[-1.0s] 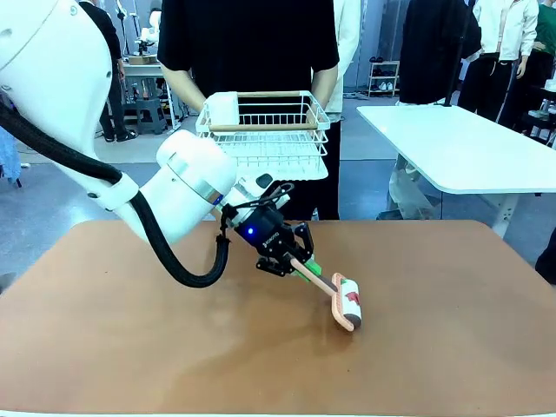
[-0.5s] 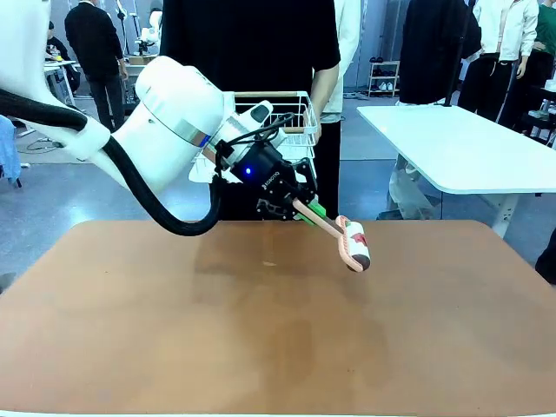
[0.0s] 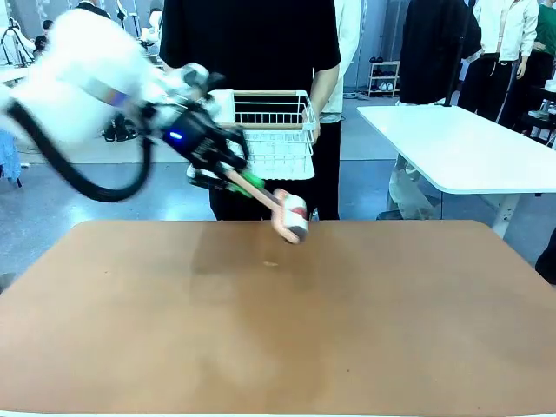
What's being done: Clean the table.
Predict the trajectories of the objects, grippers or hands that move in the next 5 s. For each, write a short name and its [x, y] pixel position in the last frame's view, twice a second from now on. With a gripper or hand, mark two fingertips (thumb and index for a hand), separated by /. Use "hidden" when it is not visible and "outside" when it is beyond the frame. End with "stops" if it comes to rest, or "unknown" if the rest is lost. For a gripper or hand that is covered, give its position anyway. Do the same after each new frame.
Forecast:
pink lint roller: [277, 209] [147, 204] [91, 205] [88, 208] [88, 208] [88, 208] [88, 208] [88, 208] [88, 208] [88, 208] [88, 198]
white wire dish rack: [250, 136] [256, 137] [261, 138] [264, 145] [265, 161] [268, 201] [267, 249] [267, 263] stops
hand on the left: [202, 124]/[202, 142] [207, 124]/[206, 142] [212, 125]/[208, 142] [214, 129]/[208, 147] [215, 138]/[208, 158] [210, 162]/[202, 182] [202, 208]/[194, 228] [197, 215]/[193, 222] [216, 190]/[215, 196] [225, 193]/[221, 201] [213, 191]/[206, 202]
hand on the right: [305, 123]/[310, 145] [312, 125]/[316, 144] [318, 126]/[322, 146] [323, 131]/[327, 151] [325, 140]/[331, 161] [329, 165]/[336, 185] [339, 213]/[348, 235] [352, 204]/[348, 215] [351, 189]/[354, 195] [335, 199]/[340, 208] [330, 194]/[334, 203]
robot's left gripper: [261, 187]/[254, 194] [105, 171]/[100, 179] [57, 187]/[51, 195] [58, 188]/[52, 195] [58, 188]/[52, 195] [58, 188]/[52, 195] [58, 188]/[52, 195] [58, 188]/[52, 195] [58, 188]/[52, 195] [58, 188]/[52, 195] [60, 182]/[54, 189]

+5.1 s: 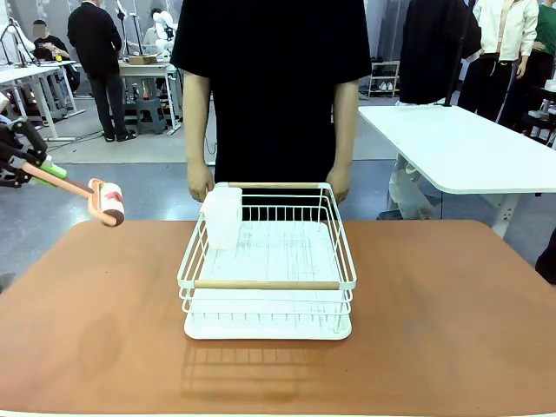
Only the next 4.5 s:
pink lint roller: [89, 195] [92, 202] [102, 222] [108, 239] [111, 250] [110, 255] [110, 263] stops
hand on the left: [210, 191]/[203, 202] [213, 195]/[206, 206] [209, 198]/[202, 208] [212, 198]/[204, 208] [214, 198]/[205, 208] [216, 196]/[208, 207] [216, 196]/[208, 207] [216, 196]/[208, 207] [213, 199]/[206, 209] [206, 205]/[199, 215]
hand on the right: [328, 193]/[333, 202] [318, 195]/[322, 206] [310, 200]/[315, 209] [309, 200]/[315, 210] [314, 197]/[320, 208] [314, 196]/[320, 207] [314, 196]/[320, 207] [314, 196]/[320, 207] [312, 196]/[317, 207] [306, 196]/[312, 207]
robot's left gripper: [62, 177]/[56, 184] [69, 181]/[63, 189] [82, 209]/[78, 217] [88, 229]/[85, 237] [94, 235]/[85, 256] [94, 240]/[81, 267] [95, 260]/[69, 296] [80, 249]/[39, 276] [39, 230]/outside [42, 231]/outside

